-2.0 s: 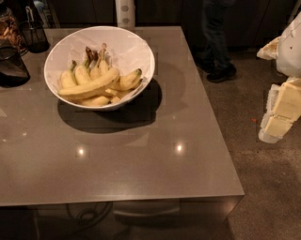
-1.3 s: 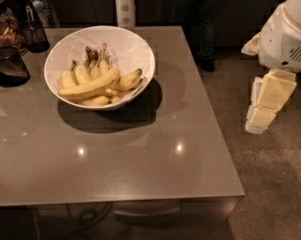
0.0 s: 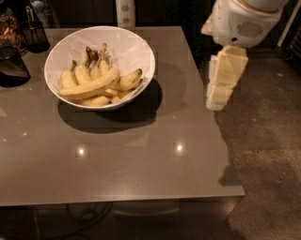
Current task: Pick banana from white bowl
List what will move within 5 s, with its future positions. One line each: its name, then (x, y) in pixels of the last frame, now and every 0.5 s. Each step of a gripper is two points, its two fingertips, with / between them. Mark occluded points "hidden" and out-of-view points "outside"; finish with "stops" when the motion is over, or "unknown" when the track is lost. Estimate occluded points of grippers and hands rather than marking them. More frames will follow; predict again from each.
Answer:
robot gripper: (214, 108)/(203, 32) (176, 94)/(164, 26) (160, 89)/(149, 22) (143, 86)/(133, 20) (127, 84)/(120, 22) (123, 87)/(116, 29) (119, 90)/(111, 36) (116, 88)/(107, 46) (113, 87)/(103, 54) (110, 88)/(100, 60) (107, 89)/(99, 64)

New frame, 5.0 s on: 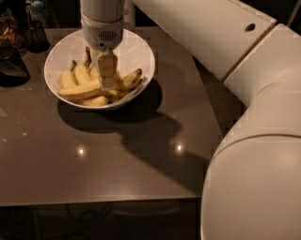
yellow banana: (91, 85) (91, 85) (91, 85) (91, 85) (91, 85) (92, 84) (95, 80) (99, 76) (103, 71) (104, 67) (105, 69)
robot gripper: (107, 89)/(99, 64) (106, 93)/(98, 67) (108, 96)/(99, 70) (110, 99)/(101, 72) (111, 99)/(103, 74) (110, 93)/(104, 76) (111, 90)/(107, 73) (112, 89)/(107, 71) (113, 84)/(109, 66) (111, 81)/(108, 63) (113, 85)/(110, 66)

